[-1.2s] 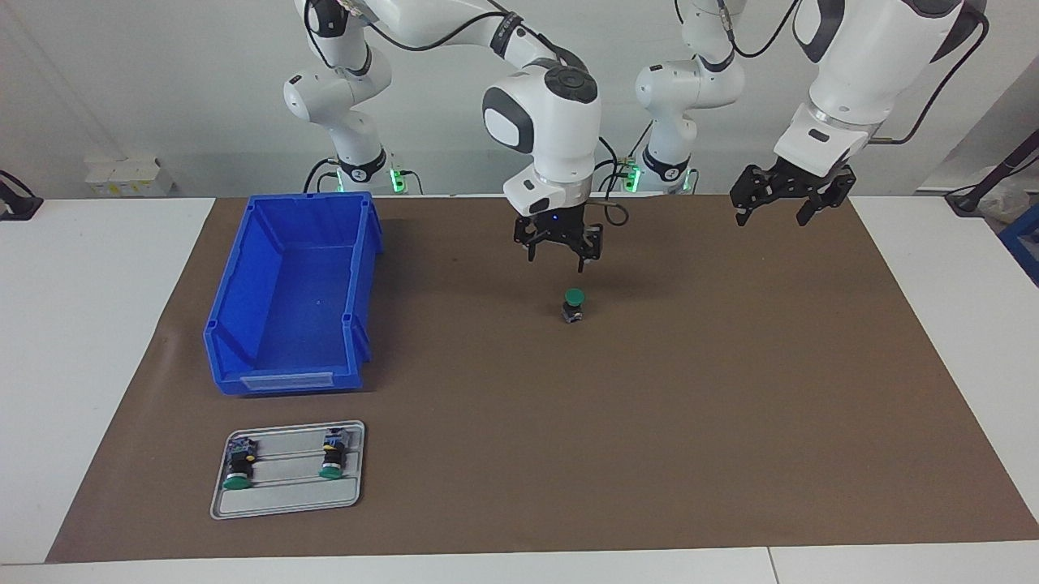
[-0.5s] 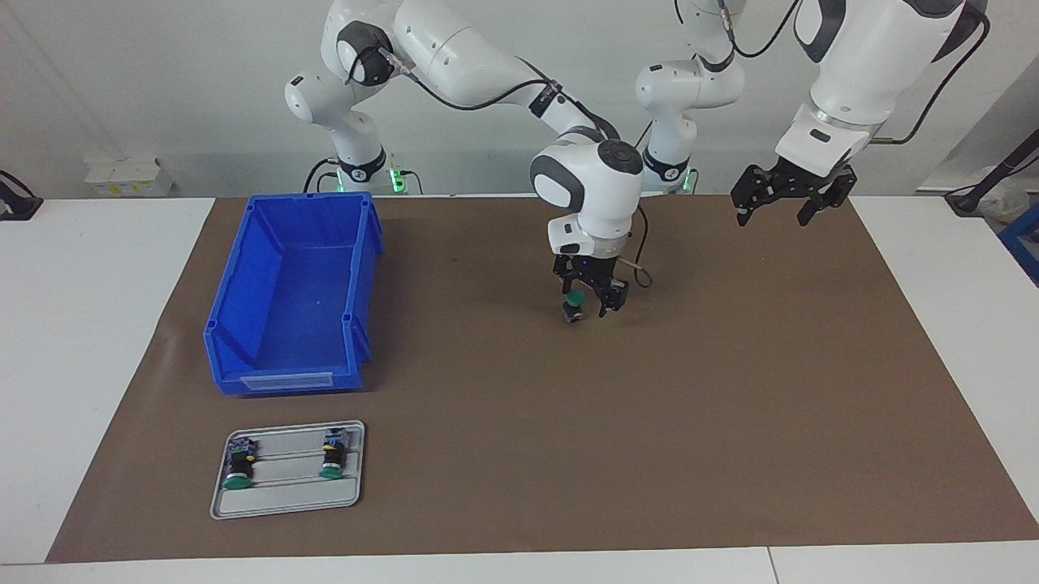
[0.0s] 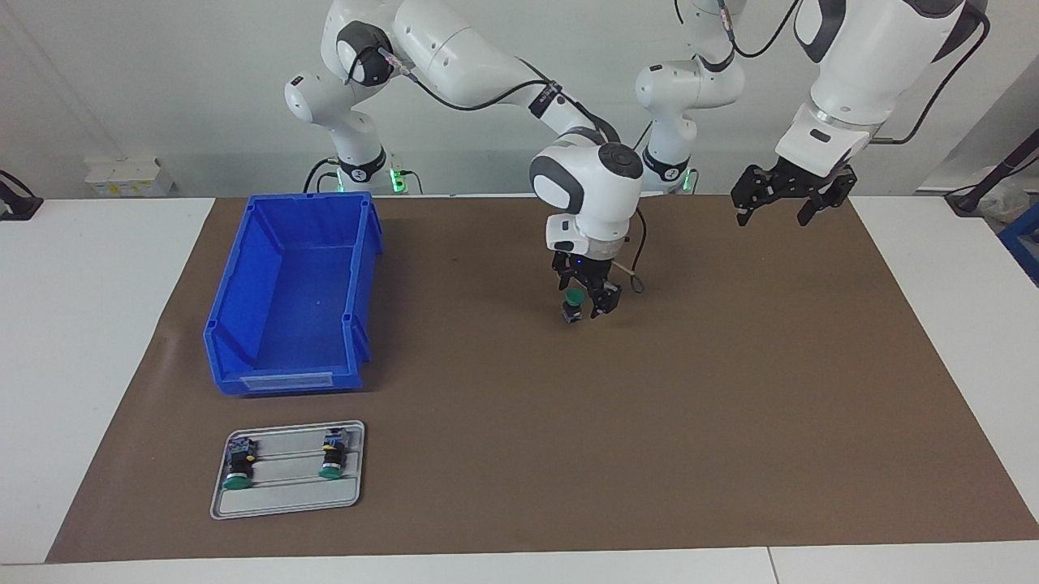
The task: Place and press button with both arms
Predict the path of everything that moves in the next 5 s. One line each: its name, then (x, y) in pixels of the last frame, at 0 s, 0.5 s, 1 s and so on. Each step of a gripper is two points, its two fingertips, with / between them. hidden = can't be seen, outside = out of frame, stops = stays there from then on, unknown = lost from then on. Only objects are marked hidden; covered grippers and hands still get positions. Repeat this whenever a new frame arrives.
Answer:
green push button: (573, 305) (573, 305) (573, 305) (573, 305) (555, 300) (509, 298) (417, 306) (325, 314) (280, 324) (293, 343) (300, 353)
robot's right gripper: (564, 290)/(593, 316) (562, 287)/(590, 314) (564, 288)/(588, 313) (565, 294)/(581, 311) (561, 301)/(573, 314) (505, 285)/(518, 298) (391, 278)/(409, 288) (287, 295)/(310, 296) (266, 323)/(288, 321) (282, 345)/(302, 341) (289, 357)/(310, 353)

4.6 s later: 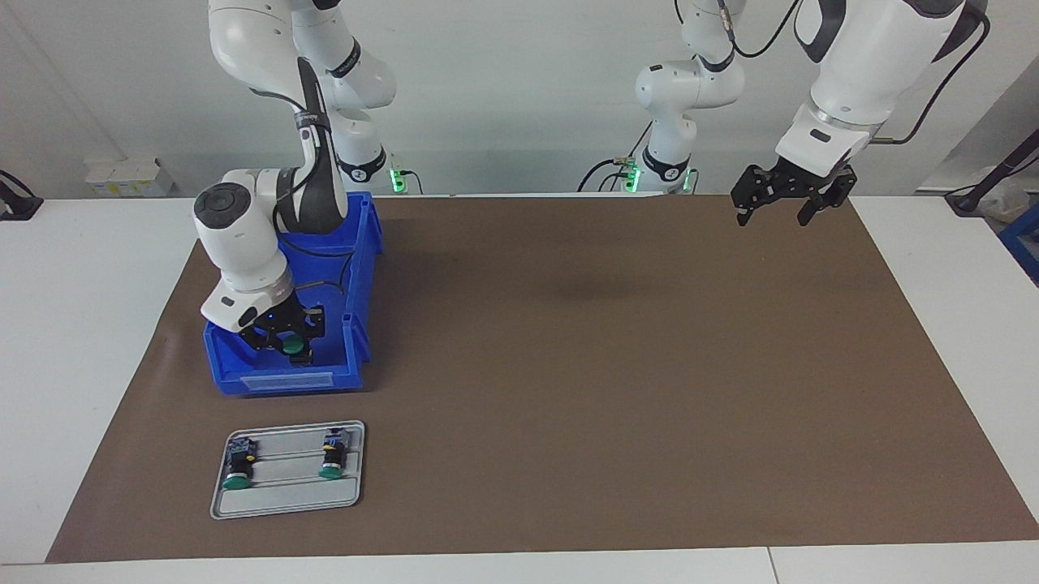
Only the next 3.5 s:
robot's right gripper: (286, 352)/(307, 348) (288, 358)/(312, 353) (263, 336)/(313, 333) (247, 274)/(300, 280) (217, 234)/(277, 240) (229, 226)/(287, 234) (233, 224)/(292, 232) (234, 214)/(293, 220)

